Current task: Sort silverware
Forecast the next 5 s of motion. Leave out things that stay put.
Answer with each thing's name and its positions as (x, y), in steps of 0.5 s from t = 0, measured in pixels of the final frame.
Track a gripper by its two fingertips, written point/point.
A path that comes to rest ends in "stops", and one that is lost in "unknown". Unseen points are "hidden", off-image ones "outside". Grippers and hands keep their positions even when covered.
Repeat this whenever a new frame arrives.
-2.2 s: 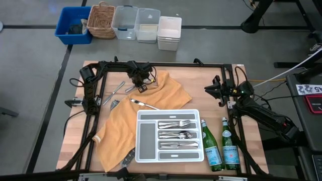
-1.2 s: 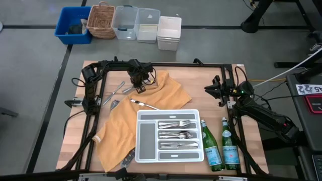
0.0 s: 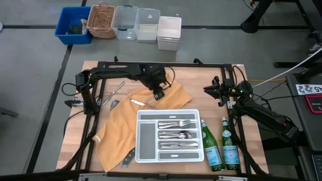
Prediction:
silver table knife: (157, 95) (175, 116) (178, 134) (178, 142) (178, 144) stops
robot's left gripper: (161, 91)/(161, 92) (176, 114)/(177, 115) (178, 137)/(178, 138) (175, 140)/(175, 142) (174, 144)/(173, 145) (175, 141)/(175, 142) (175, 141)/(175, 142) (175, 140)/(174, 144) (172, 137)/(172, 140) (156, 118)/(157, 121) (149, 95)/(151, 97)
robot's right gripper: (204, 90)/(204, 88) (204, 90)/(204, 88) (205, 93)/(204, 91) (211, 94)/(210, 92) (212, 91)/(211, 88) (212, 94)/(211, 92) (206, 104)/(205, 101) (210, 104)/(209, 101) (207, 105)/(206, 103) (202, 104)/(202, 102) (201, 103)/(201, 100)

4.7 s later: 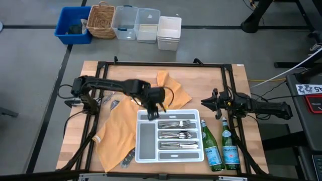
silver table knife: (144, 104) (144, 104) (144, 104) (144, 104) (144, 104) (146, 104) (149, 101) (155, 95) (161, 95) (167, 96) (174, 93)
robot's left gripper: (156, 109)/(156, 112) (142, 88)/(144, 91) (130, 93)/(132, 96) (149, 103)/(148, 105) (147, 103)/(146, 106) (147, 105)/(147, 105) (150, 101)/(150, 101) (156, 93)/(157, 94) (166, 91)/(167, 91) (170, 94)/(170, 95) (173, 94)/(174, 95)
robot's right gripper: (201, 103)/(201, 101) (201, 103)/(201, 100) (201, 103)/(201, 101) (201, 103)/(201, 101) (201, 103)/(201, 101) (201, 103)/(201, 101) (201, 103)/(201, 101) (201, 103)/(201, 101) (201, 103)/(201, 101) (201, 103)/(201, 101) (208, 95)/(208, 93)

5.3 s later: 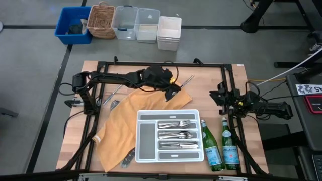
silver table knife: (181, 88) (182, 78) (181, 71) (181, 70) (182, 72) (183, 74) (184, 77) (183, 83) (184, 96) (186, 116) (185, 139)
robot's left gripper: (180, 88)/(180, 89) (183, 78)/(184, 79) (181, 70)/(182, 70) (181, 69)/(182, 70) (182, 71)/(182, 72) (183, 75)/(183, 75) (183, 77)/(184, 77) (183, 80)/(185, 82) (171, 85)/(173, 89) (158, 89)/(160, 92) (144, 95)/(147, 98)
robot's right gripper: (210, 94)/(210, 91) (211, 85)/(212, 83) (209, 83)/(209, 81) (194, 82)/(195, 79) (179, 82)/(182, 78) (179, 81)/(182, 78) (178, 83)/(178, 83) (179, 89)/(179, 89) (184, 102)/(184, 102) (189, 121)/(189, 121) (189, 144)/(189, 144)

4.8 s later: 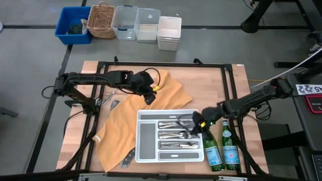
silver table knife: (187, 129) (182, 142) (180, 144) stops
robot's left gripper: (153, 91)/(155, 94) (142, 98)/(144, 101) (142, 101)/(144, 104) (142, 101)/(144, 104) (141, 100)/(144, 103) (129, 92)/(132, 95) (118, 90)/(121, 92) (115, 87)/(118, 90) (113, 87)/(116, 90) (113, 89)/(116, 91) (115, 92)/(116, 93)
robot's right gripper: (191, 134)/(190, 134) (185, 150)/(185, 150) (186, 155)/(186, 155) (186, 149)/(186, 149) (185, 146)/(185, 146) (185, 147)/(184, 143) (190, 142)/(190, 139) (191, 129)/(190, 126) (190, 126)/(190, 123) stops

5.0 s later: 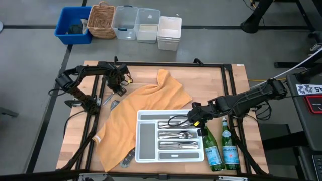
silver table knife: (114, 93) (115, 93) (116, 93) (120, 90) (124, 83) (131, 77) (145, 80) (160, 82) (164, 84) (166, 85) (166, 88)
robot's left gripper: (115, 92)/(116, 93) (116, 92)/(117, 93) (118, 91)/(118, 91) (120, 88)/(121, 88) (124, 83)/(125, 83) (129, 72)/(130, 72) (142, 81)/(142, 81) (161, 82)/(162, 82) (165, 83)/(166, 83) (167, 84)/(167, 84) (167, 85)/(168, 85)
robot's right gripper: (190, 126)/(190, 123) (190, 126)/(190, 123) (190, 126)/(190, 123) (190, 125)/(190, 123) (189, 122)/(189, 119) (189, 121)/(188, 118) (182, 113)/(183, 110) (177, 104)/(179, 102) (174, 99)/(178, 95) (168, 96)/(173, 93) (166, 97)/(170, 94)

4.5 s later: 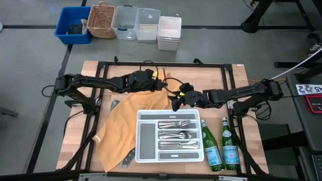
silver table knife: (166, 85) (166, 88) (167, 90) (167, 93) (174, 103) (180, 114) (185, 128) (184, 140) (180, 144) (179, 145) (179, 146)
robot's left gripper: (167, 84)/(167, 84) (167, 85)/(168, 85) (168, 88)/(168, 88) (168, 95)/(169, 95) (167, 104)/(167, 106) (153, 98)/(154, 101) (129, 90)/(129, 94) (127, 93)/(127, 97) (130, 93)/(130, 97) stops
robot's right gripper: (168, 96)/(173, 93) (166, 97)/(170, 94) (165, 100)/(167, 99) (166, 105)/(166, 105) (167, 112)/(167, 112) (182, 114)/(182, 114) (192, 136)/(192, 136) (193, 145)/(193, 144) (191, 150)/(191, 150) (190, 149)/(190, 149) (188, 146)/(188, 145)

